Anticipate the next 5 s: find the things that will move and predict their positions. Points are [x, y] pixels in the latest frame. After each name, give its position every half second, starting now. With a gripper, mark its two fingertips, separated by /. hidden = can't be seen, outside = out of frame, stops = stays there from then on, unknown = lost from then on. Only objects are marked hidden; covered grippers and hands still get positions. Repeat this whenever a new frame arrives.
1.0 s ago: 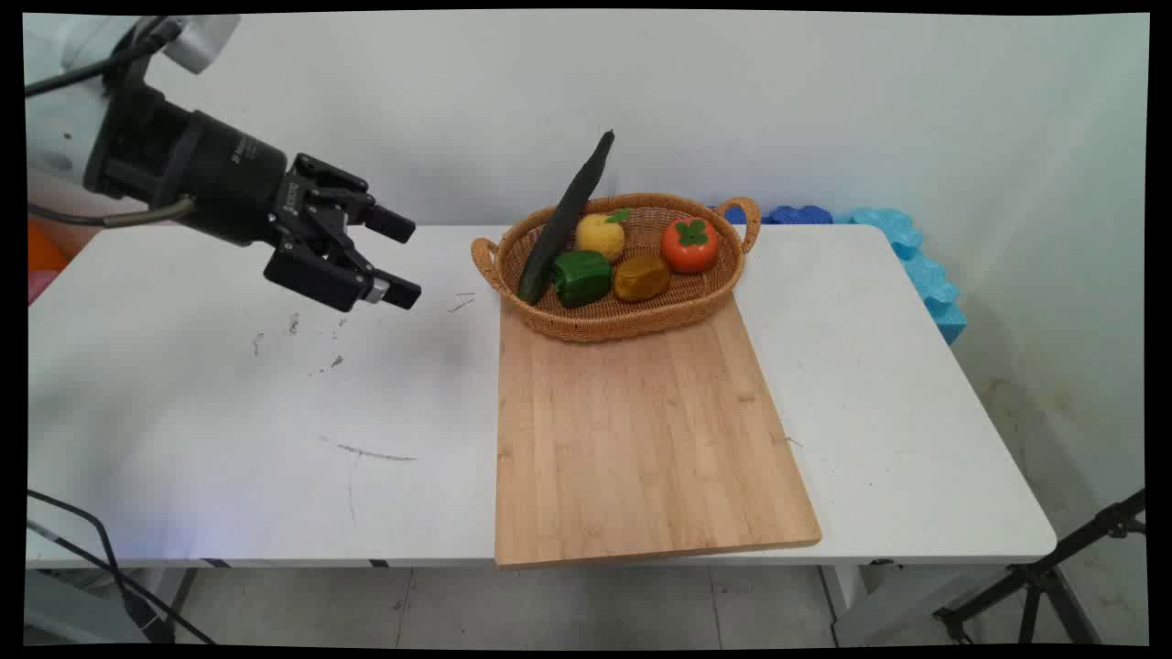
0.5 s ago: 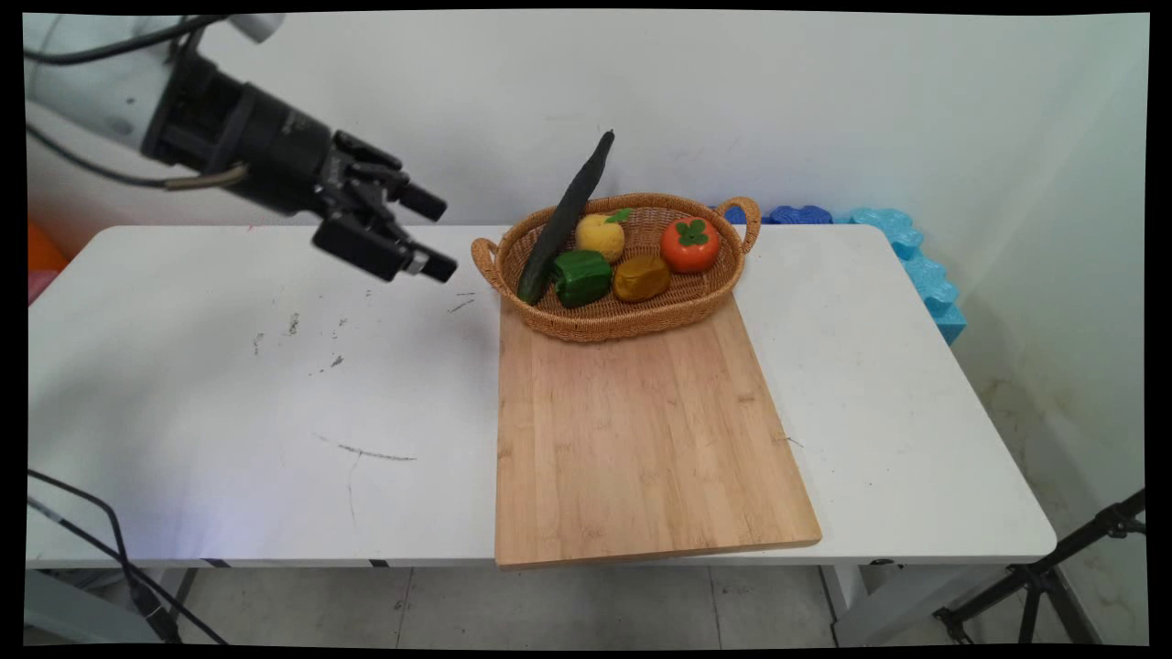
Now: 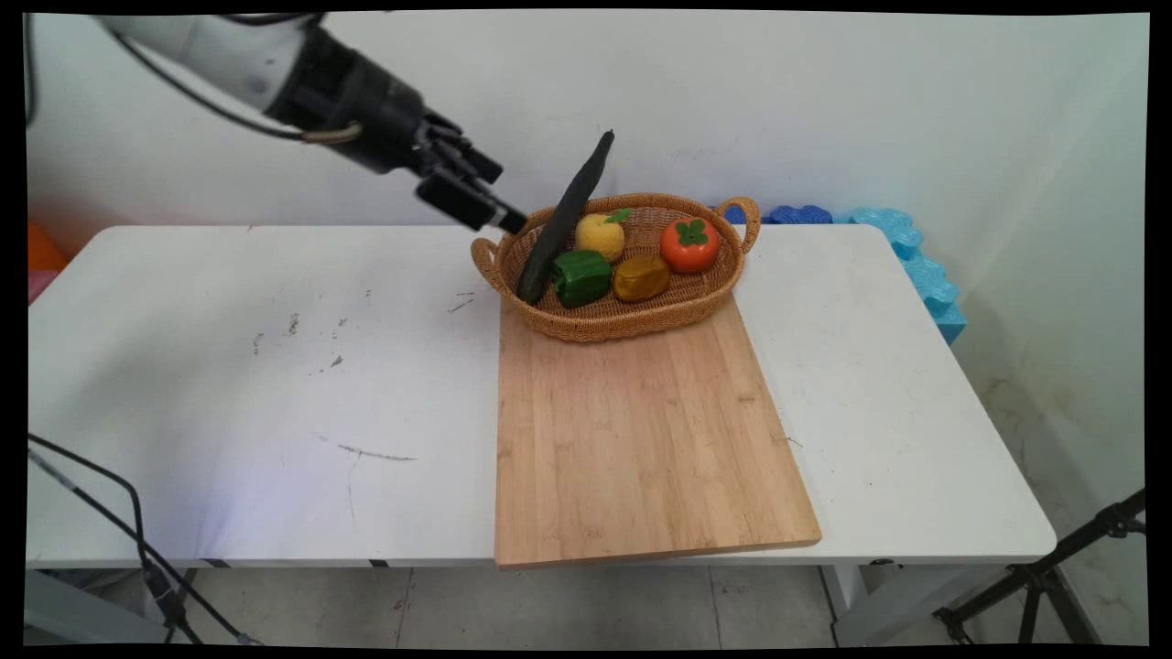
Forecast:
dark green cucumber: [564, 220] [564, 220] [564, 220] [564, 220] [566, 219] [570, 219] [573, 218] [578, 185] [584, 146] [596, 177] [598, 250]
black robot gripper: [522, 225]/[498, 176] [555, 192]/[533, 167] [562, 194]/[560, 179] [570, 208]/[575, 193] [575, 213]/[581, 199] [577, 215]/[583, 201] [578, 216]/[584, 203] [582, 186]/[588, 173] [586, 152]/[592, 139] [588, 188]/[595, 173] [582, 263]/[589, 245]

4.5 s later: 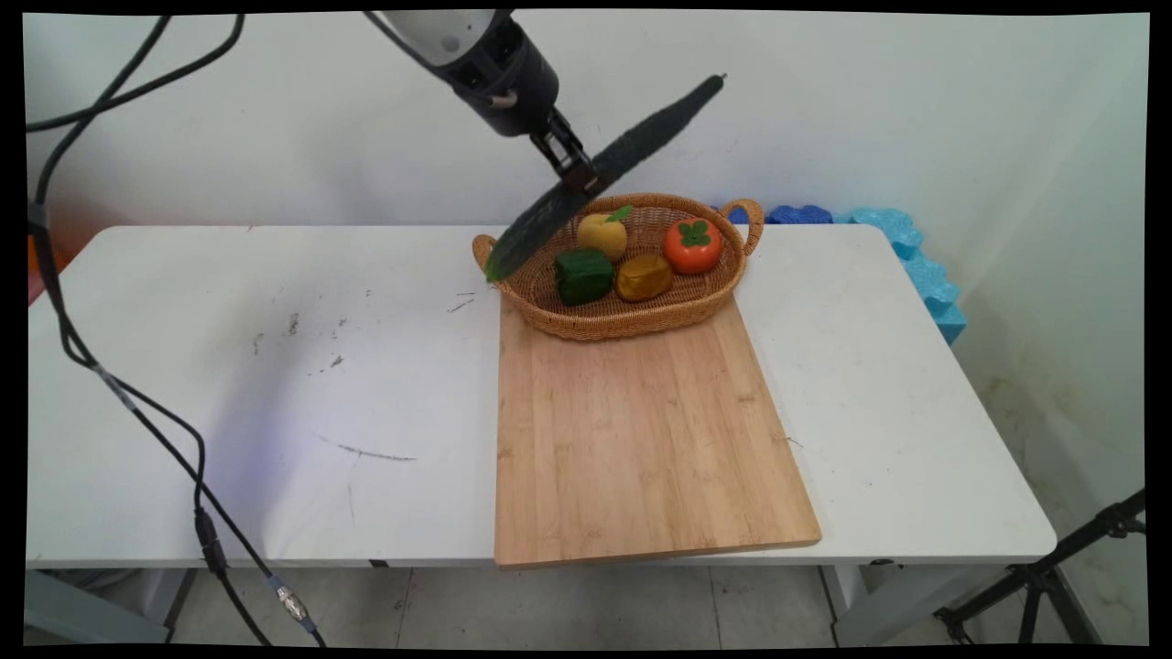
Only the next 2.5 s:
dark green cucumber: [597, 179] [598, 255] [600, 330] [603, 390] [612, 393] [617, 405]
black robot gripper: [588, 190]/[595, 176] [582, 268]/[589, 250] [576, 346]/[582, 325] [574, 409]/[579, 385] [585, 413]/[587, 388] [597, 428]/[594, 387]

